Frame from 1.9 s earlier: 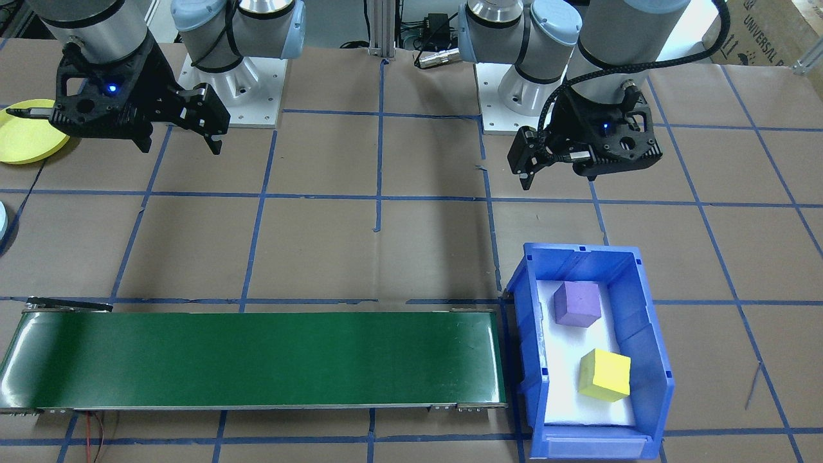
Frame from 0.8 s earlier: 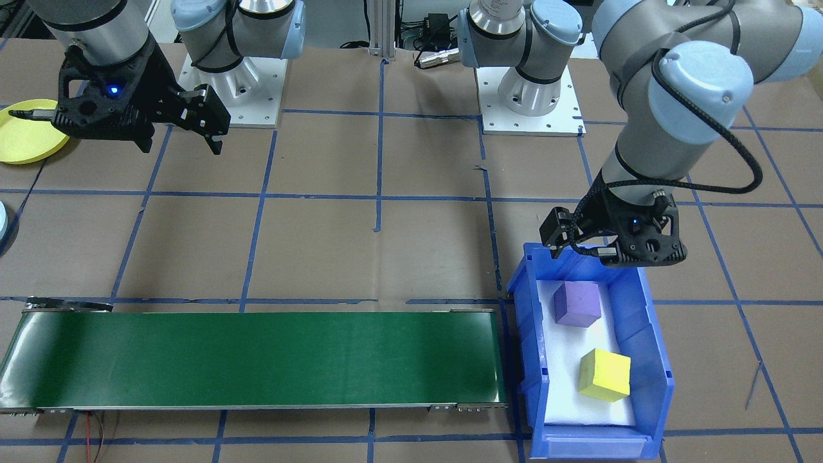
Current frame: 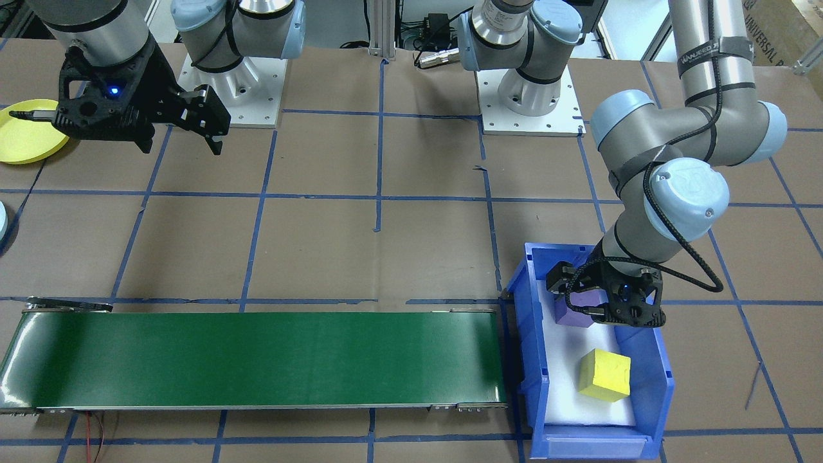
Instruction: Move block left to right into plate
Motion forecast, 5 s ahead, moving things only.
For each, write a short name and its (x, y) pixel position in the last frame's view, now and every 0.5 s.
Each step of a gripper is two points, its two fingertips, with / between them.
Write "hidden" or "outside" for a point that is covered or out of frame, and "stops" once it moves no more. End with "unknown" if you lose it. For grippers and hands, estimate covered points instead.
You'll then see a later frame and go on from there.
purple cube: (577, 304) (577, 304) (577, 304) (577, 304) (573, 290) (569, 275) (554, 270) (483, 318) (438, 344) (418, 349) (398, 354)
robot's left gripper: (612, 301)/(559, 297) (608, 303)/(556, 298) (604, 303)/(554, 297) (608, 302)/(558, 297) (584, 308)/(566, 306) (598, 305)/(578, 303) (554, 258)/(531, 257) (473, 315)/(440, 315) (476, 340)/(420, 341) (502, 342)/(442, 342) (631, 350)/(569, 348)

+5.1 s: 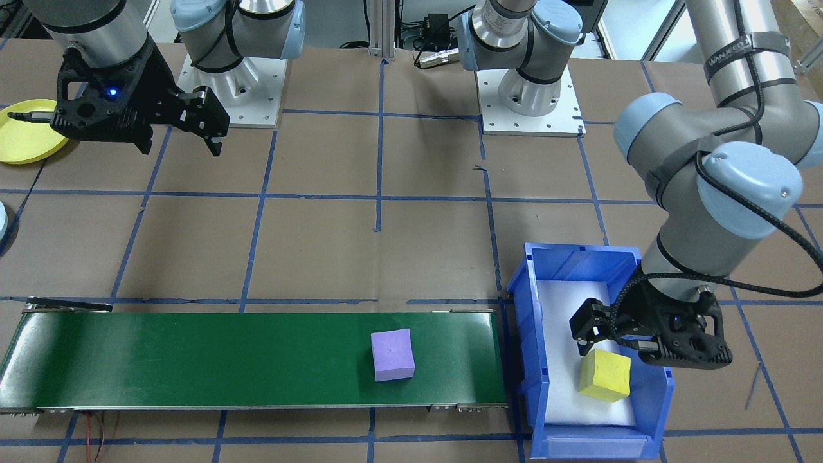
purple cube: (392, 355) (371, 355) (349, 355) (327, 355) (306, 356) (284, 356) (262, 356) (241, 356) (219, 356) (196, 356) (174, 356)
yellow cube: (604, 374) (604, 374) (604, 374) (607, 373) (611, 369) (616, 366) (542, 345) (475, 342) (443, 350) (425, 352) (406, 355)
robot's left gripper: (644, 355)/(582, 351) (640, 380)/(582, 366) (640, 396)/(584, 376) (638, 400)/(584, 380) (615, 389)/(596, 382) (633, 381)/(611, 375) (561, 348)/(536, 345) (490, 351)/(459, 349) (481, 359)/(426, 353) (500, 335)/(441, 332) (583, 256)/(522, 260)
robot's right gripper: (215, 151)/(150, 150) (206, 171)/(141, 171) (169, 199)/(101, 207) (123, 220)/(55, 239) (57, 248)/outside (23, 271)/outside (19, 286)/outside (27, 313)/outside (44, 326)/(11, 380) (58, 325)/(29, 378) (67, 323)/(40, 375)

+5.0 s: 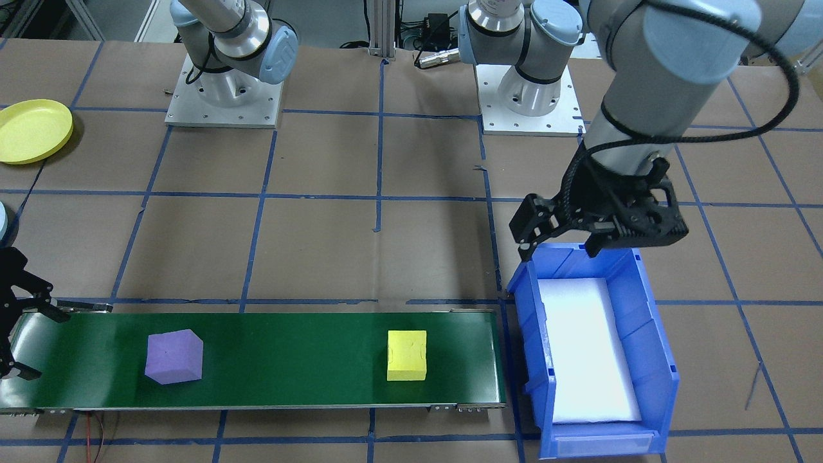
purple cube: (174, 356) (153, 356) (132, 356) (110, 356) (88, 356) (72, 356) hidden hidden hidden hidden hidden
yellow cube: (406, 355) (387, 355) (366, 355) (345, 356) (324, 356) (305, 356) (284, 356) (264, 356) (243, 356) (221, 356) (200, 356)
robot's left gripper: (583, 256)/(522, 260) (599, 177)/(539, 183) (592, 166)/(534, 173) (601, 164)/(543, 174) (602, 165)/(545, 176) (600, 166)/(542, 176) (598, 169)/(540, 178) (601, 169)/(543, 178) (601, 170)/(543, 179) stops
robot's right gripper: (67, 323)/(40, 375) (73, 326)/(47, 379) (87, 328)/(65, 380) (93, 330)/(72, 382) (98, 350)/(89, 373) (80, 352)/(78, 356) (51, 343)/(49, 348) outside outside outside outside

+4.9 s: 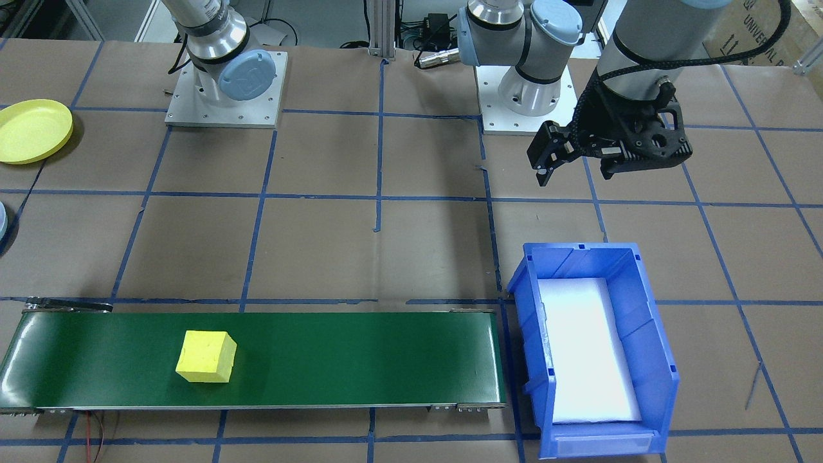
yellow cube: (206, 356) (184, 356) (163, 356) (143, 356) (123, 355) (102, 353) (85, 350) (66, 322) (39, 249) (12, 176) (3, 141)
robot's right gripper: outside outside (36, 300)/outside (78, 323)/(52, 372) (100, 326)/(77, 375) (106, 331)/(89, 372) (95, 349)/(93, 353) (64, 336)/(62, 340) outside outside (1, 131)/outside

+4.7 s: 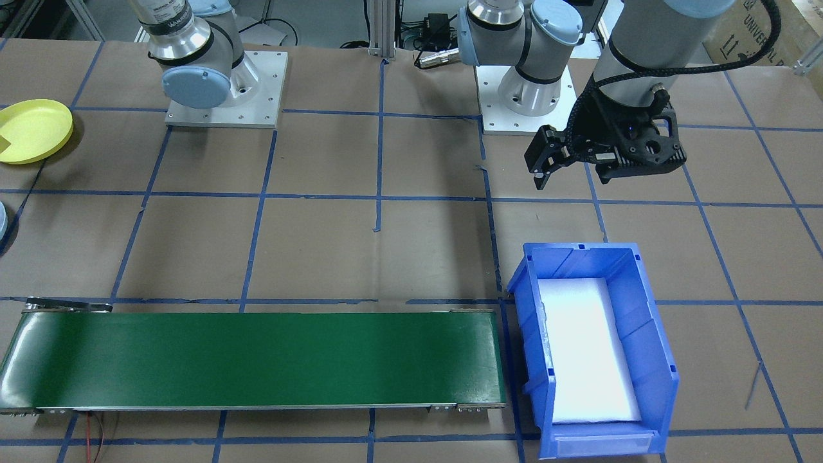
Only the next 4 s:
yellow cube: (0, 144) (6, 138) (11, 134) (14, 134) stops
robot's right gripper: outside (14, 127)/outside (22, 119)/outside (22, 120)/outside outside outside (79, 180)/(9, 206) (195, 171)/(120, 180) (226, 149)/(153, 150)

